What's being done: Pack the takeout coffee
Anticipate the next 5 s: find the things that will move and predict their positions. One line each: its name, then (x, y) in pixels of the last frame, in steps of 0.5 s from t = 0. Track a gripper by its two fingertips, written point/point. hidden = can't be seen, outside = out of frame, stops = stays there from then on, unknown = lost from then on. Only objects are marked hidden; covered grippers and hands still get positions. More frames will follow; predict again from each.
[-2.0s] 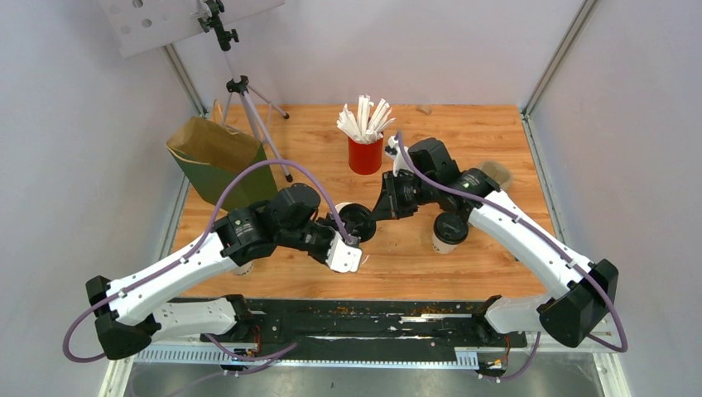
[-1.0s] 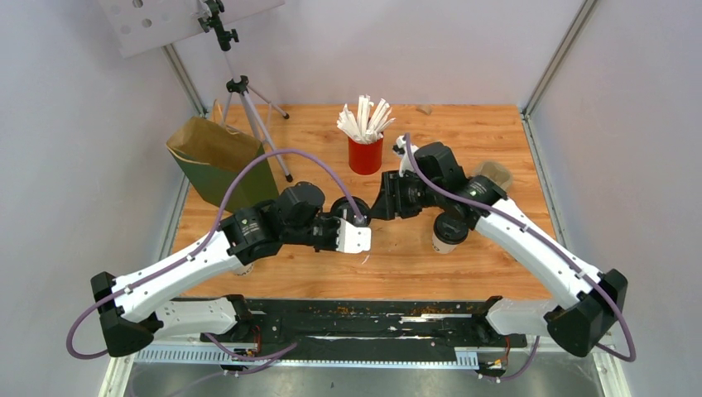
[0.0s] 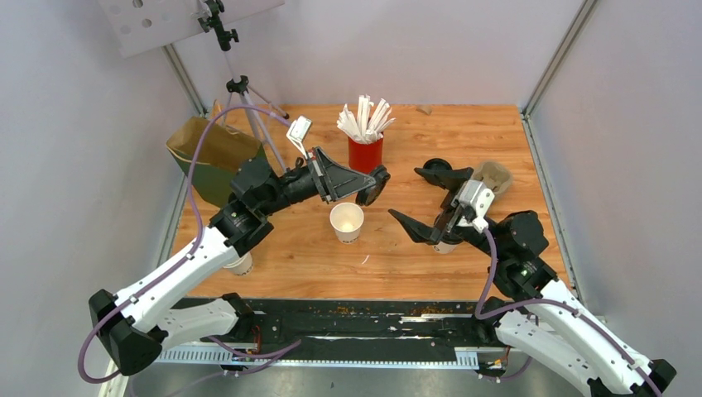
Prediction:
black plastic cup lid: (373, 185) (372, 187) (372, 188) (372, 189) (369, 191) (360, 208) (350, 248) (348, 260) stops
robot's left gripper: (374, 177)/(374, 177) (369, 173)/(369, 173) (368, 174)/(368, 174) (368, 176)/(368, 176) (366, 175)/(366, 175) (360, 180)/(359, 175) (306, 173)/(324, 177) (304, 204)/(320, 211) (281, 199)/(297, 205) stops
robot's right gripper: (387, 209)/(411, 170) (375, 214)/(396, 170) (371, 211)/(392, 170) (369, 212)/(389, 171) (369, 210)/(385, 175) (369, 211)/(384, 178) (370, 210)/(387, 185) (374, 227)/(387, 218) (367, 256)/(378, 254) (360, 262)/(368, 261) (365, 260)/(366, 259)

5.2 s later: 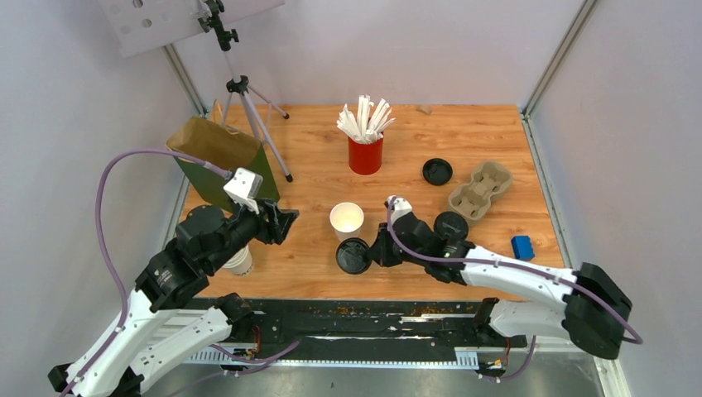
black plastic cup lid: (353, 256) (346, 240) (330, 240) (331, 239) (332, 237) (332, 234) (334, 218) (341, 202) (346, 210) (346, 215) (346, 217)
robot's left gripper: (278, 201)/(299, 210) (298, 197)/(316, 232) (323, 214)/(327, 260) (329, 216)/(331, 263) (332, 213)/(335, 258) (332, 213)/(336, 254) (329, 197)/(337, 232) (328, 192)/(344, 215) (332, 198)/(351, 216) (336, 201)/(355, 218) (337, 205)/(356, 222)
robot's right gripper: (367, 254)/(368, 254) (358, 238)/(359, 238) (337, 234)/(337, 233) (336, 231)/(336, 231) (335, 230)/(335, 229) (335, 231)/(335, 229) (362, 231)/(375, 220) (380, 223)/(404, 213) (385, 222)/(410, 212) (386, 222)/(413, 211) (389, 223)/(416, 211)

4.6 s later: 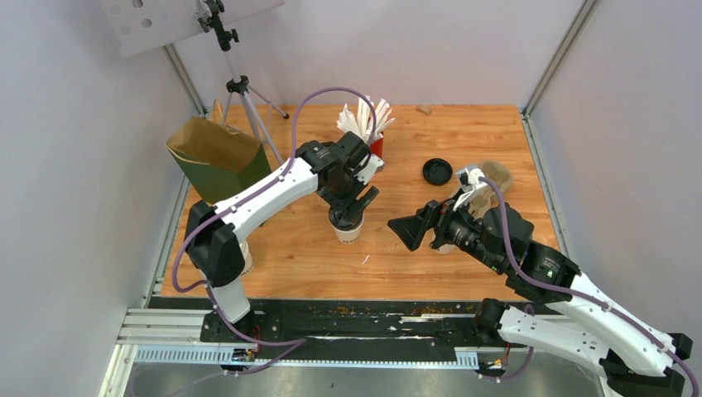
robot's left gripper: (335, 205)/(354, 222) (336, 206)/(355, 223) (337, 206)/(356, 223) (335, 207)/(354, 225) (334, 207)/(355, 227) (335, 185)/(359, 205) (303, 188)/(325, 198) (316, 209)/(332, 215) (321, 206)/(334, 211) stops
robot's right gripper: (388, 222)/(415, 211) (389, 223)/(416, 211) (390, 222)/(417, 211) (390, 222)/(417, 211) (390, 222)/(417, 211) (387, 223)/(415, 212) (363, 226)/(387, 213) (355, 216)/(369, 208) (353, 214)/(360, 209) stops

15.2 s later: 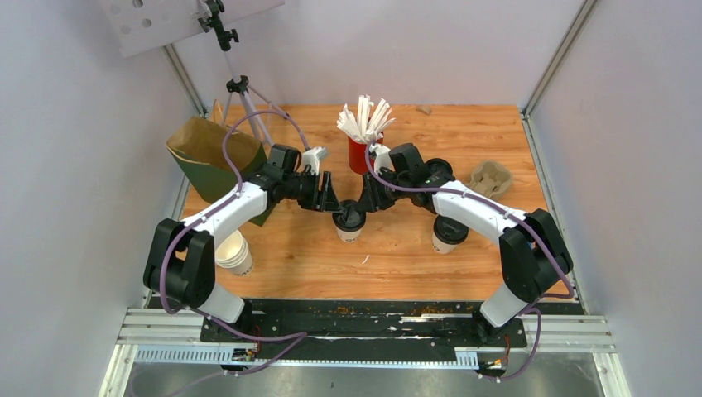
robot's left gripper: (329, 207)/(341, 209) (333, 209)/(339, 210) (336, 211)/(340, 211) (337, 211)/(343, 212) (344, 209)/(352, 210) (342, 209)/(352, 211) (336, 216)/(346, 217) (330, 217)/(342, 216) (331, 195)/(344, 199) (337, 204)/(348, 208) (333, 214)/(342, 217)
robot's right gripper: (358, 207)/(363, 204) (357, 207)/(363, 205) (357, 208)/(362, 206) (357, 208)/(362, 206) (364, 211)/(371, 209) (366, 217)/(379, 214) (364, 221)/(378, 219) (363, 220)/(379, 219) (357, 221)/(373, 227) (357, 222)/(368, 228) (354, 222)/(364, 225)

